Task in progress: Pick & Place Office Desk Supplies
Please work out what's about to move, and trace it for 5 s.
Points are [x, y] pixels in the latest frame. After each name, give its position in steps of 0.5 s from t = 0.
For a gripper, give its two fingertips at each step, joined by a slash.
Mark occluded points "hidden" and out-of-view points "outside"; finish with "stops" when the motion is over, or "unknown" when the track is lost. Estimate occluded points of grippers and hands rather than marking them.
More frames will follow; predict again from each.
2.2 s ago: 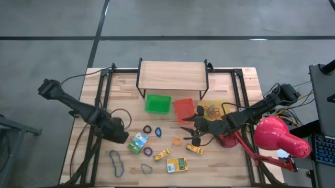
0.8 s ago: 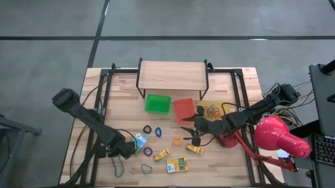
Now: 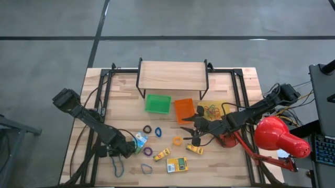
large blue rubber band: [117, 163] [118, 164] [119, 162] [124, 150] [132, 131] [143, 119] [160, 122] [169, 122] [171, 124] [171, 126] [171, 127]
robot's left gripper: [117, 155]/[121, 155] [120, 155]/[120, 155] [121, 155]/[121, 155] [126, 148]/[127, 148] [136, 128]/[136, 128] [148, 116]/[148, 116] [161, 120]/[161, 120] [170, 121]/[170, 121] [173, 125]/[173, 125] [170, 126]/[170, 127] [170, 128]/[170, 128]

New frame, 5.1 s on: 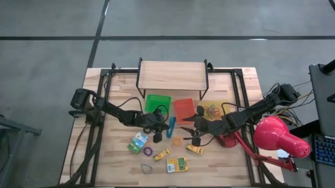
robot's left gripper: [170, 128]/[170, 128] [168, 128]/[168, 129] [165, 130]/[165, 130] [165, 128]/[165, 133] [165, 127]/[165, 134] [163, 120]/[163, 128] [156, 109]/[156, 118] [142, 111]/[141, 119] [136, 111]/[136, 118] [137, 112]/[136, 119] [138, 117]/[137, 124]

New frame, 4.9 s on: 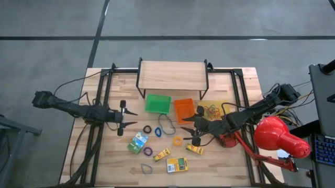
robot's right gripper: [181, 127]/[182, 120] [181, 127]/[182, 120] [181, 127]/[182, 120] [181, 126]/[182, 120] [180, 127]/[181, 121] [175, 135]/[176, 129] [169, 138]/[169, 132] [168, 137]/[168, 131] [170, 138]/[170, 133] [170, 135]/[170, 134] [170, 134]/[170, 134]

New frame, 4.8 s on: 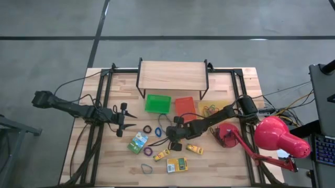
large blue rubber band: [166, 124] [166, 125] [166, 126] [173, 125] [183, 120] [195, 113] [206, 107] [210, 109] [212, 111] stops
robot's right gripper: [170, 134]/[170, 134] [166, 134]/[166, 134] [163, 132]/[163, 132] [171, 129]/[171, 129] [180, 124]/[180, 124] [197, 112]/[197, 112] [209, 106]/[209, 106] [215, 109]/[215, 109] [213, 115]/[213, 115] stops

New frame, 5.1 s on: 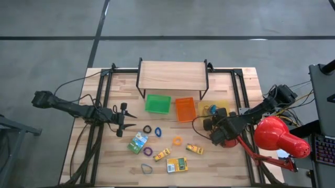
robot's right gripper: [213, 116]/[213, 115] [211, 116]/[215, 115] [208, 116]/[212, 115] [195, 116]/[199, 113] [181, 124]/[183, 119] [180, 114]/[181, 108] [198, 111]/[200, 106] stops

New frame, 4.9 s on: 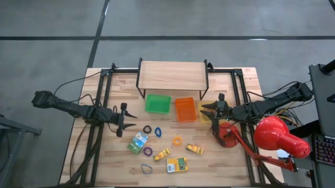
small grey-blue rubber band: [147, 169] [147, 169] [147, 169] [147, 169] [147, 169] [147, 169] [147, 169] [147, 168] [148, 164] [147, 159] [153, 154]
robot's left gripper: [137, 118]/[136, 125] [137, 121]/[136, 127] [139, 130]/[138, 137] [146, 142]/[144, 149] [146, 155]/[144, 162] [148, 160]/[146, 166] [148, 159]/[146, 165] [147, 159]/[146, 163] [148, 160]/[148, 160] [148, 158]/[148, 158] [153, 147]/[153, 147]

